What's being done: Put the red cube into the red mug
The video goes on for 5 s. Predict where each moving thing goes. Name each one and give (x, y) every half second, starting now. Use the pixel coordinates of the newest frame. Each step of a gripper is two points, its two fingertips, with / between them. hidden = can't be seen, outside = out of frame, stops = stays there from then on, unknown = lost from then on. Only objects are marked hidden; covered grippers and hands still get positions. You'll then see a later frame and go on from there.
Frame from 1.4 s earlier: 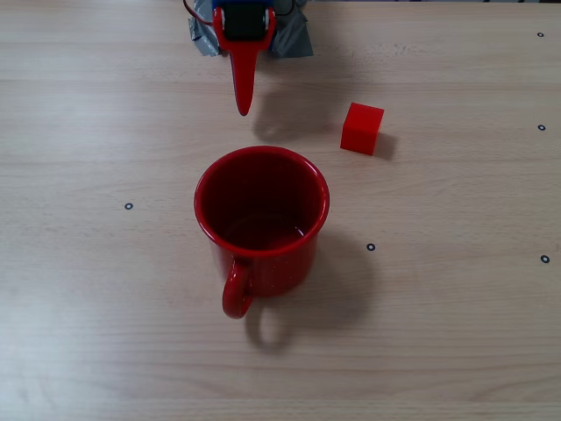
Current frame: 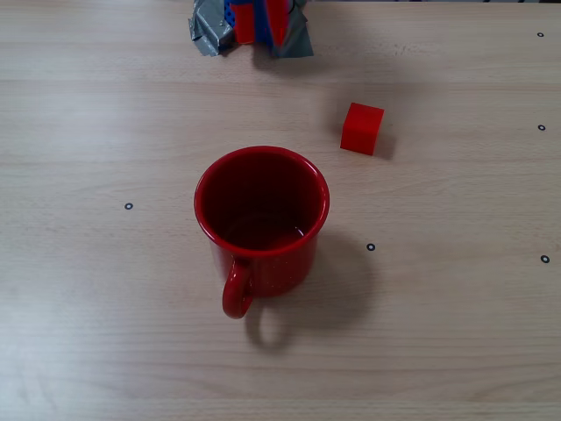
red cube: (362, 129) (362, 129) (362, 129) (362, 129) (362, 129) (362, 129) (362, 129) (362, 129) (362, 129) (362, 129) (354, 117)
red and blue gripper: (279, 46)/(280, 47) (323, 42)/(325, 41) (363, 62)/(364, 59) (376, 78)/(377, 73) (370, 81)/(373, 75) (352, 110)/(365, 80) (355, 137)/(367, 90) (355, 154)/(366, 105) (346, 161)/(359, 117) (357, 151)/(362, 121) (352, 136)/(356, 108)

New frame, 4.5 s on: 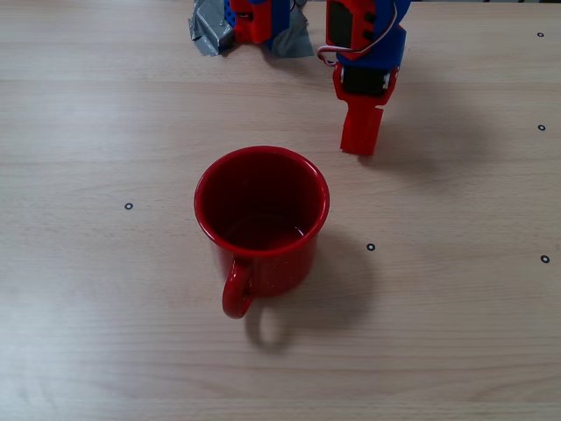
red cube: (362, 129) (354, 111) (358, 28) (317, 43) (280, 107) (260, 169) (259, 182) (260, 225) stops
red and blue gripper: (358, 151)/(362, 121) (353, 130)/(356, 102) (356, 47)/(359, 20) (316, 58)/(318, 32) (279, 122)/(281, 95) (259, 185)/(260, 155) (257, 201)/(259, 171) (247, 231)/(264, 178) (248, 182)/(260, 146) (251, 127)/(257, 112) (249, 95)/(250, 94)

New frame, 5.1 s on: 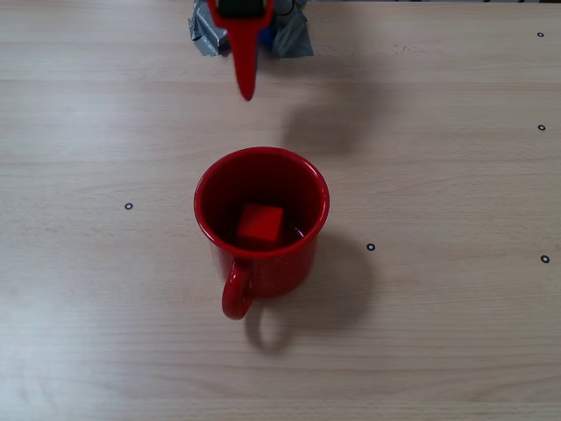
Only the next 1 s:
red and blue gripper: (247, 99)/(248, 98) (240, 115)/(240, 114) (245, 113)/(245, 111)

